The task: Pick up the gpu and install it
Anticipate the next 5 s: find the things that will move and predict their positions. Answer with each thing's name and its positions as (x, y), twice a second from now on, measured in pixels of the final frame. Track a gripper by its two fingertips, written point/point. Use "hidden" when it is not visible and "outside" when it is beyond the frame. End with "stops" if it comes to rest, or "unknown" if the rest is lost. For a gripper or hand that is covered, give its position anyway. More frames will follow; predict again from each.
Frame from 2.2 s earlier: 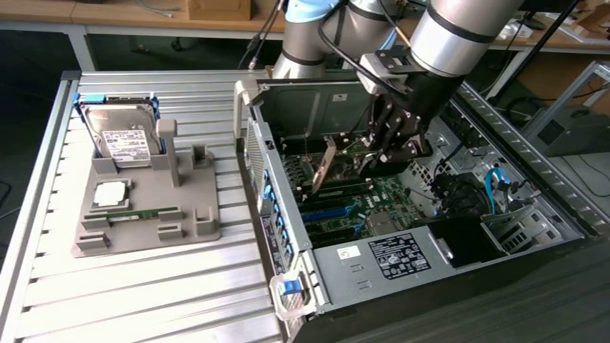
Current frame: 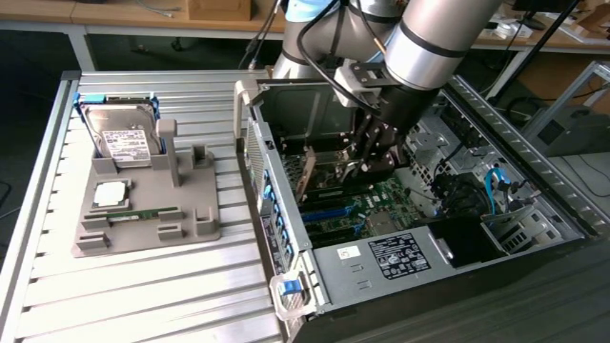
graphics card: (343, 178) (341, 180) (339, 182) (337, 184) (336, 186) (334, 188) (332, 190) (331, 191) (331, 193) stops
gripper: (354, 164)/(358, 173) (351, 166)/(355, 175) (349, 168)/(353, 177) (346, 171)/(351, 180) (346, 174)/(350, 183) (344, 177)/(348, 185) (342, 179)/(346, 188) (341, 182)/(345, 191) (339, 184)/(343, 193) (337, 187)/(341, 195) (334, 189)/(338, 197)

